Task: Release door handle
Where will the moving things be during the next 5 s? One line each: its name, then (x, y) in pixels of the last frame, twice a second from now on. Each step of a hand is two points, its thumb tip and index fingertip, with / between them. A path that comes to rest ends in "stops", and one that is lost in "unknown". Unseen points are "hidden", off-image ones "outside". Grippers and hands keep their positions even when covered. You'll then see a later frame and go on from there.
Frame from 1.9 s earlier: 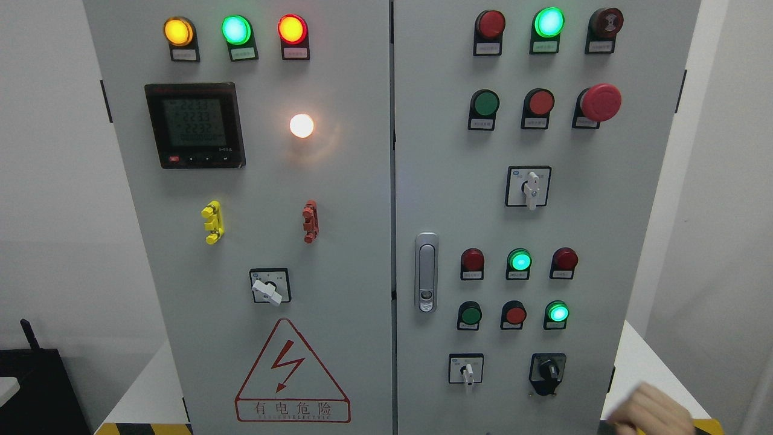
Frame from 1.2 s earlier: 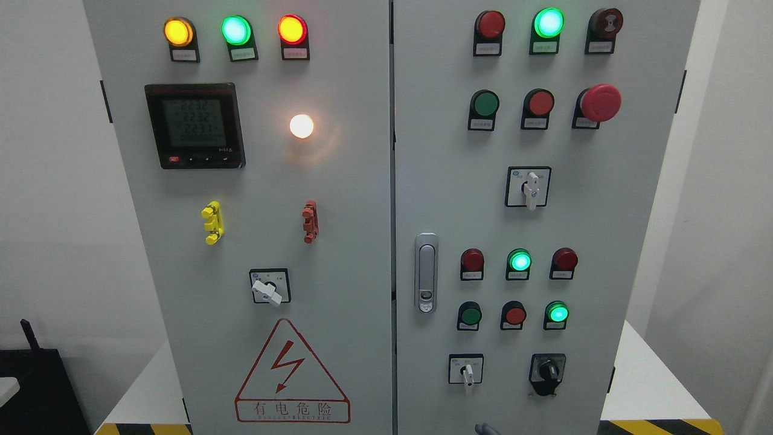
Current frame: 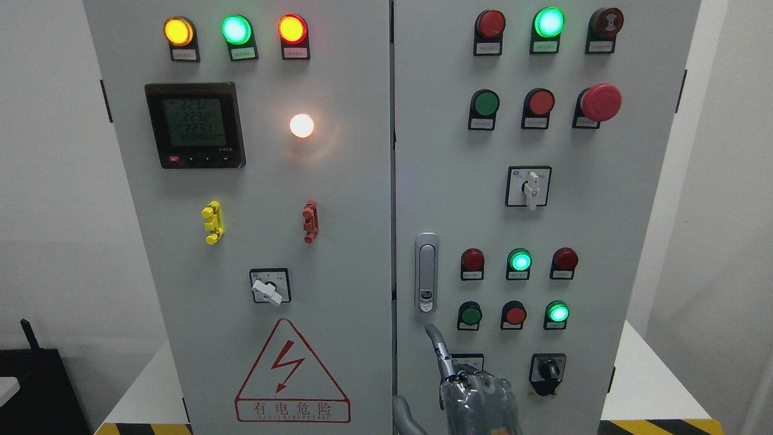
grey robot hand: (397, 399)/(429, 326) (394, 378)/(423, 308) (398, 371)/(426, 304) (398, 371)/(426, 304) (398, 372)/(426, 305) (398, 374)/(425, 306) (398, 374)/(426, 307) (399, 369)/(428, 301) (396, 367)/(419, 304) (406, 370)/(426, 346) (407, 356)/(440, 358)

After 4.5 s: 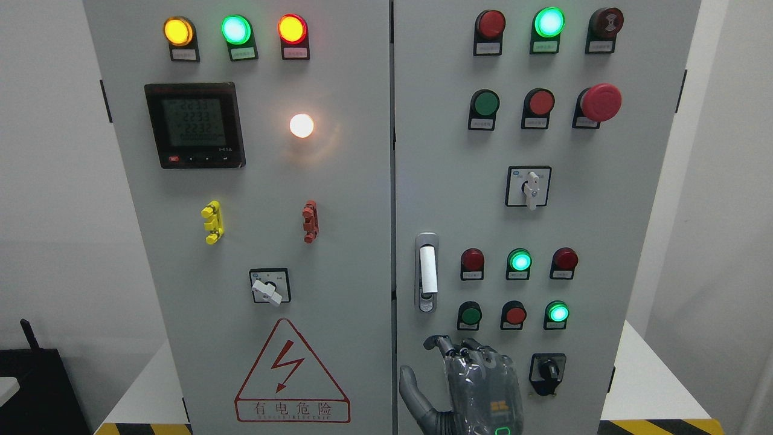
grey robot hand: (406, 370)/(426, 346) (407, 356)/(440, 358) (409, 342)/(451, 365) (412, 327)/(455, 349) (416, 313)/(458, 336) (420, 300)/(461, 327) (420, 296)/(461, 327) (419, 292)/(460, 325) stops

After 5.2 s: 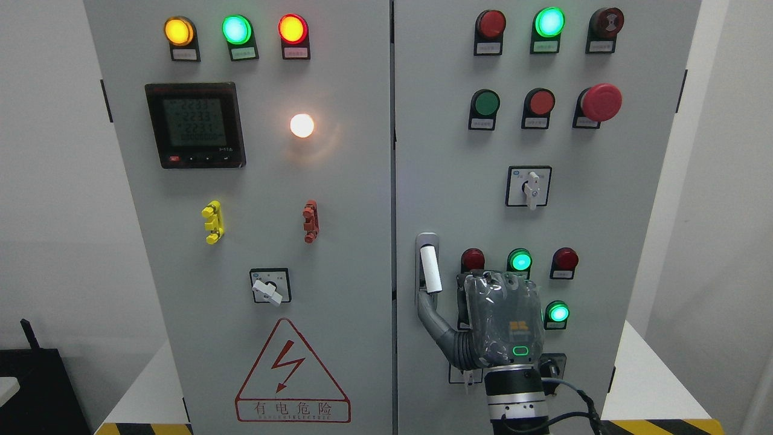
silver door handle lever: (431, 268) (433, 268) (435, 267) (438, 267) (439, 266) (440, 266) (441, 265) (442, 261) stops
grey robot hand: (423, 290)/(464, 325) (428, 290)/(468, 324) (433, 290)/(473, 322) (437, 288)/(477, 319) (439, 287)/(479, 316) (441, 286)/(481, 313) (447, 284)/(486, 309) (453, 278)/(489, 306) (454, 275)/(491, 303) stops

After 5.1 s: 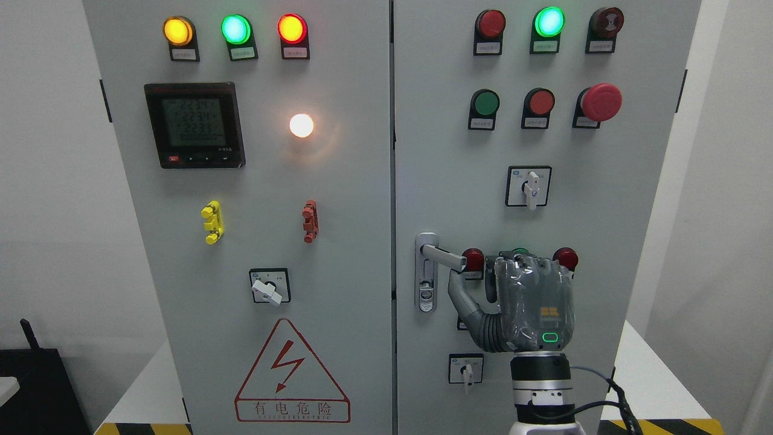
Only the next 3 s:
grey robot hand: (454, 272)/(492, 302) (452, 283)/(490, 313) (454, 309)/(491, 337) (468, 323)/(499, 335) (494, 330)/(516, 302) (520, 337)/(546, 274) (523, 349)/(557, 271)

